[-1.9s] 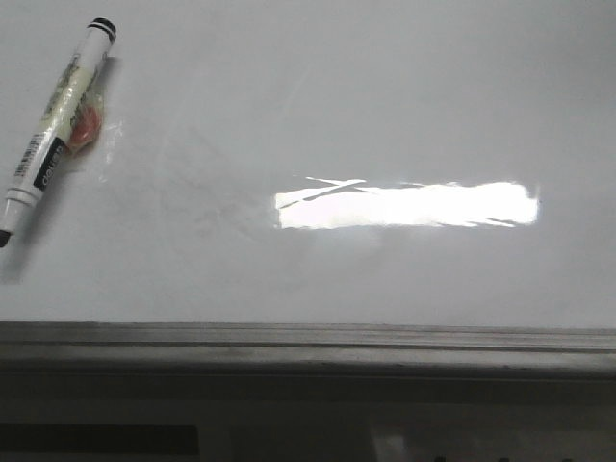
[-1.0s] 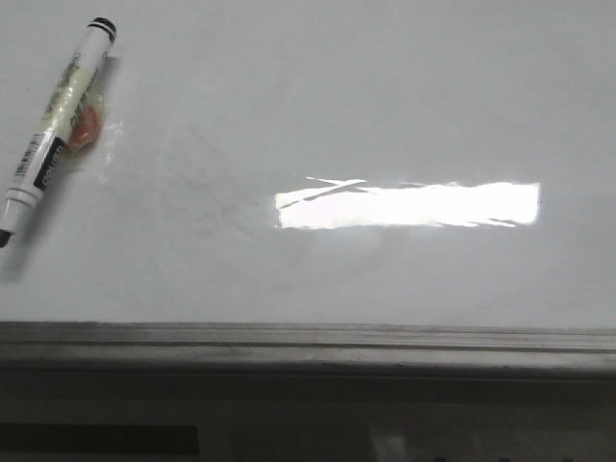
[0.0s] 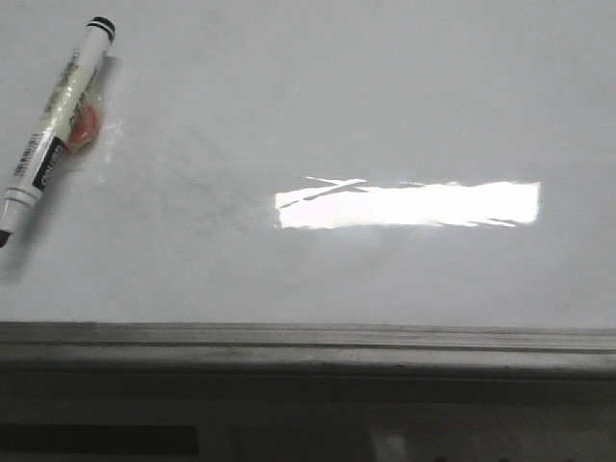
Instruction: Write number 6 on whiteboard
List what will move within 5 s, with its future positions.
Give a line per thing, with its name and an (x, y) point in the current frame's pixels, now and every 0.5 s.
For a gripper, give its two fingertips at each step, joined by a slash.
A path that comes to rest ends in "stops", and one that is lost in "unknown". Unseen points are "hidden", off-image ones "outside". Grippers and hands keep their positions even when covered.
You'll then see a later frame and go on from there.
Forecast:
white marker with taped red magnet: (56, 129) (56, 129) (56, 129) (56, 129) (56, 129) (54, 129) (51, 129) (112, 123) (166, 91) (173, 82) (200, 104)
left gripper: outside outside outside outside outside outside (61, 177)/(39, 166) (105, 190)/(75, 162) (147, 176)/(112, 134) (154, 175)/(118, 129) (167, 174)/(130, 107)
right gripper: outside outside outside outside outside outside outside (555, 178)/(577, 185) (369, 36)/(406, 43) (220, 5)/(284, 17) (208, 21)/(270, 32)

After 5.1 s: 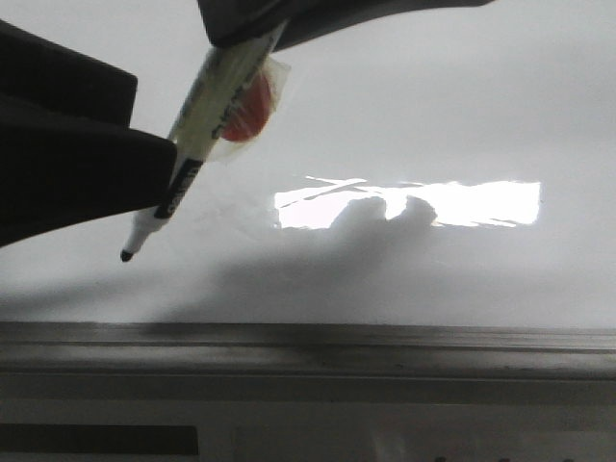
white marker with taped red magnet: (207, 110) (268, 116) (283, 116) (299, 116) (331, 112) (307, 67) (283, 64) (258, 45) (197, 63) (152, 81) (115, 102)
left gripper: (170, 173)/(133, 101) outside outside outside outside outside outside outside (115, 139)/(80, 76) (156, 173)/(122, 132) (125, 181)/(95, 158)
right gripper: (212, 25)/(271, 35) (277, 32)/(327, 43) (293, 34)/(340, 47) (308, 37)/(352, 50) (342, 29)/(383, 44) (316, 0)/(356, 0) (291, 0)/(330, 0) outside outside outside outside

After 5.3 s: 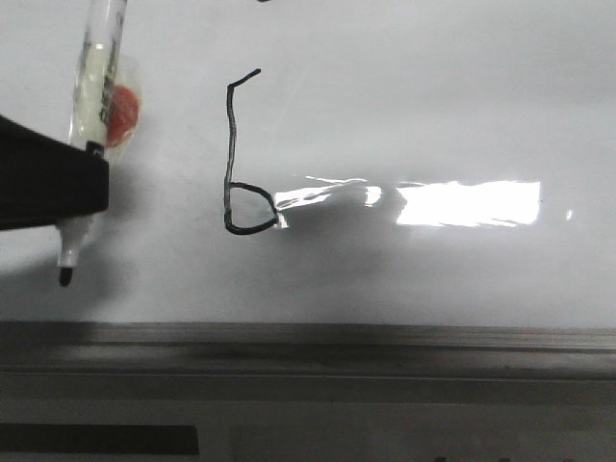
white marker with taped red magnet: (92, 115) (108, 171) (116, 165) stops
left gripper: (107, 186)/(79, 173) (127, 225)/(74, 183) (131, 177)/(49, 145) (122, 125)/(53, 166) outside outside outside outside outside outside outside

